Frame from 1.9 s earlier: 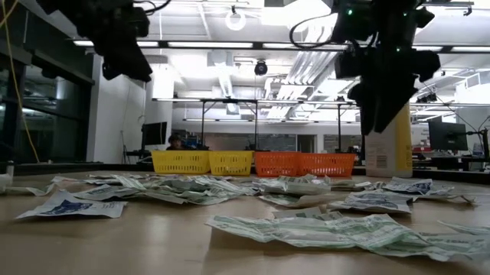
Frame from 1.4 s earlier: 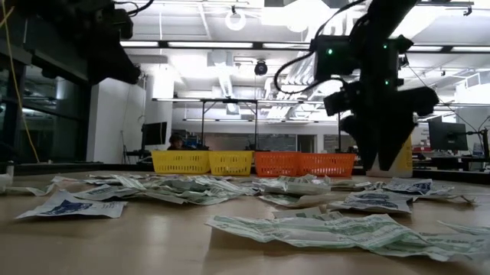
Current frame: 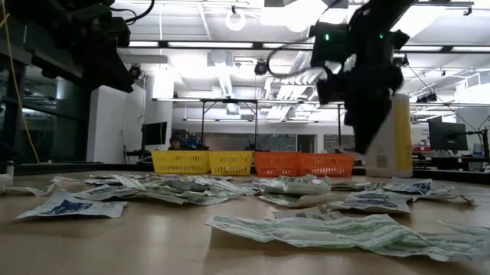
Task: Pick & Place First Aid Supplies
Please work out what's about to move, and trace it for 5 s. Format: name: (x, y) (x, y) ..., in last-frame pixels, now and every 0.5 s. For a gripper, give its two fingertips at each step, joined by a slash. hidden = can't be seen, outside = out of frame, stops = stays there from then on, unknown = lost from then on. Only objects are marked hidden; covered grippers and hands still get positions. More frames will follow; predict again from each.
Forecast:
small white wipe packet: (354, 154) (278, 76) (245, 38) (247, 35) (249, 38) (249, 38) (250, 34) (254, 27) (255, 24) (252, 32) (239, 74)
robot's left gripper: (132, 90)/(133, 83) (171, 59)/(172, 50) (218, 41)/(219, 32) (240, 35)/(241, 27) (245, 41)/(247, 33) (246, 42)/(248, 35) (247, 41)/(247, 41) (250, 28)/(250, 28) (251, 25)/(251, 25) (249, 38)/(249, 38) (228, 83)/(228, 83)
robot's right gripper: (356, 152)/(356, 152) (266, 78)/(266, 79) (245, 38)/(245, 39) (248, 43)/(248, 43) (248, 43)/(248, 43) (247, 43)/(248, 43) (254, 43)/(256, 45) (261, 22)/(260, 28) (260, 14)/(259, 20) (261, 22)/(261, 22) (278, 58)/(279, 60)

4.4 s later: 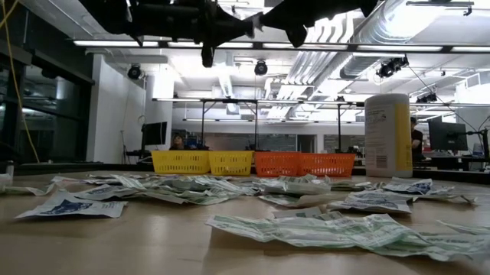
small white wipe packet: (254, 24) (243, 65) (222, 111) (230, 134) hidden hidden hidden hidden hidden hidden hidden
robot's left gripper: (250, 31)/(250, 31) (235, 71)/(235, 71) (220, 112)/(220, 112) (228, 136)/(228, 136) (225, 147)/(229, 145) (207, 131)/(214, 127) (160, 145)/(167, 142) (148, 159)/(155, 159) (150, 164)/(158, 164) (145, 181)/(153, 181) (145, 182)/(146, 182)
robot's right gripper: (260, 19)/(260, 19) (274, 53)/(275, 54) (285, 66)/(287, 69) (296, 77)/(298, 80) (304, 85)/(306, 87) (304, 84)/(307, 87) (303, 83)/(306, 86) (301, 80)/(303, 83) stops

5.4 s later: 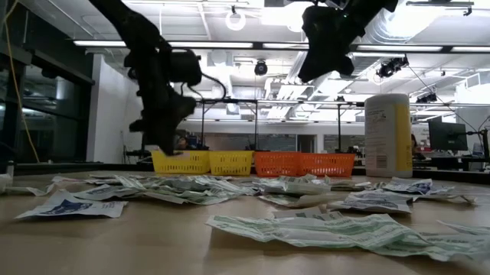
small flat sachet: (178, 155) (224, 99) (249, 67) (254, 59) (254, 60) (264, 76) (276, 95) (277, 121) (277, 143) hidden hidden
robot's left gripper: (171, 153)/(171, 153) (225, 96)/(225, 96) (243, 68)/(243, 68) (246, 64)/(246, 64) (246, 64)/(246, 64) (246, 65)/(248, 64) (214, 78)/(221, 76) (192, 115)/(200, 111) (149, 143)/(160, 140) (134, 156)/(146, 152) (122, 169)/(135, 167)
robot's right gripper: (299, 77)/(302, 81) (264, 51)/(267, 56) (259, 52)/(266, 60) (255, 51)/(262, 60) (257, 56)/(258, 58) (260, 62)/(260, 62) (282, 92)/(282, 92) (280, 131)/(280, 131) (278, 137)/(280, 139) (273, 127)/(279, 134) (271, 124)/(277, 133)

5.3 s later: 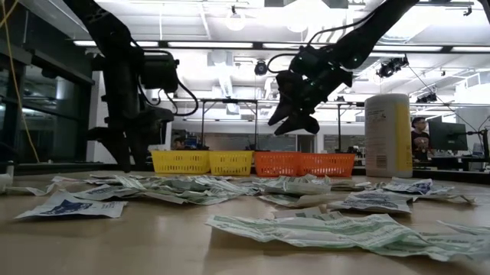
white and blue wipe packet: (135, 176) (135, 176) (135, 176) (135, 176) (142, 175) (155, 171) (186, 143) (208, 123) (217, 129) (224, 144) hidden
robot's left gripper: (129, 171)/(141, 168) (122, 172)/(135, 170) (120, 181)/(134, 178) (124, 181)/(138, 177) (128, 181)/(132, 180) (136, 173)/(136, 173) (175, 132)/(175, 132) (201, 110)/(201, 110) (206, 125)/(206, 125) (221, 137)/(221, 137) (219, 147)/(220, 146)
robot's right gripper: (269, 123)/(274, 132) (268, 123)/(273, 132) (268, 123)/(273, 131) (268, 123)/(273, 132) (267, 123)/(272, 131) (263, 120)/(268, 129) (243, 98)/(245, 109) (233, 94)/(237, 104) (241, 107)/(248, 116) (263, 123)/(270, 129) (282, 118)/(289, 122)

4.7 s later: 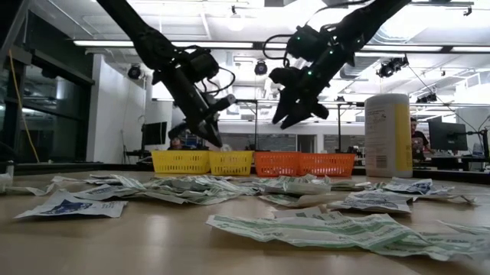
robot's left gripper: (221, 145)/(221, 145) (217, 148)/(223, 145) (206, 130)/(216, 126) (193, 139)/(202, 136) (190, 160)/(199, 154) (190, 163)/(197, 158) (189, 164)/(201, 157) (190, 167)/(202, 160) (192, 166)/(206, 158) (197, 178)/(211, 171) (203, 176)/(209, 172)
robot's right gripper: (274, 122)/(281, 127) (280, 116)/(286, 121) (275, 110)/(276, 113) (256, 109)/(256, 109) (235, 143)/(235, 143) (229, 159)/(229, 159) (231, 169)/(231, 169) (230, 170)/(230, 170) (232, 186)/(232, 186) stops

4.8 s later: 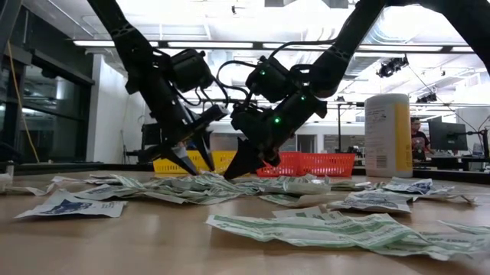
white and blue wipe packet: (214, 177) (216, 178) (217, 179) (230, 168) (243, 129) (227, 123) (227, 141) (229, 150) hidden hidden hidden
robot's left gripper: (200, 177)/(213, 170) (206, 175)/(206, 174) (206, 175)/(206, 174) (222, 158)/(222, 158) (234, 120)/(234, 120) (220, 116)/(220, 116) (222, 133)/(222, 133) (223, 142)/(224, 141) (205, 131)/(212, 129) (160, 122)/(165, 120) (125, 135)/(132, 135)
robot's right gripper: (232, 187)/(232, 187) (232, 187)/(232, 187) (235, 141)/(235, 141) (259, 93)/(260, 94) (279, 85)/(279, 85) stops

